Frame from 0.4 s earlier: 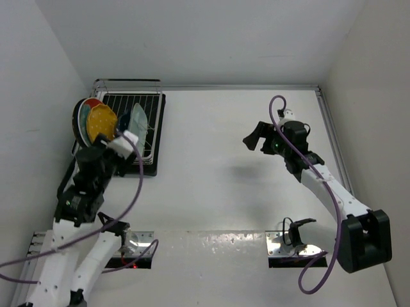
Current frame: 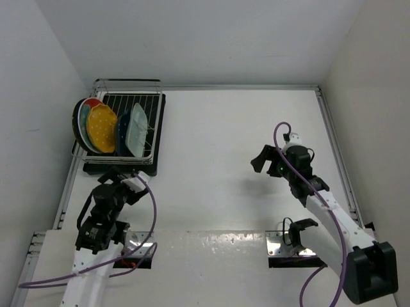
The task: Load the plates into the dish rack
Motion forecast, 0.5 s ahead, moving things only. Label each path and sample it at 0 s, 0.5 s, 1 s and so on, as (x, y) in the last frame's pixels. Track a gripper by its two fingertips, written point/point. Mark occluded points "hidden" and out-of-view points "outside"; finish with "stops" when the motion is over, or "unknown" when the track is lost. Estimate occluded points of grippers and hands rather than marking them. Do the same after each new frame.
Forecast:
robot's left gripper: (117, 170)/(136, 184) (126, 171)/(141, 188)
robot's right gripper: (252, 161)/(271, 164) (257, 169)/(277, 173)

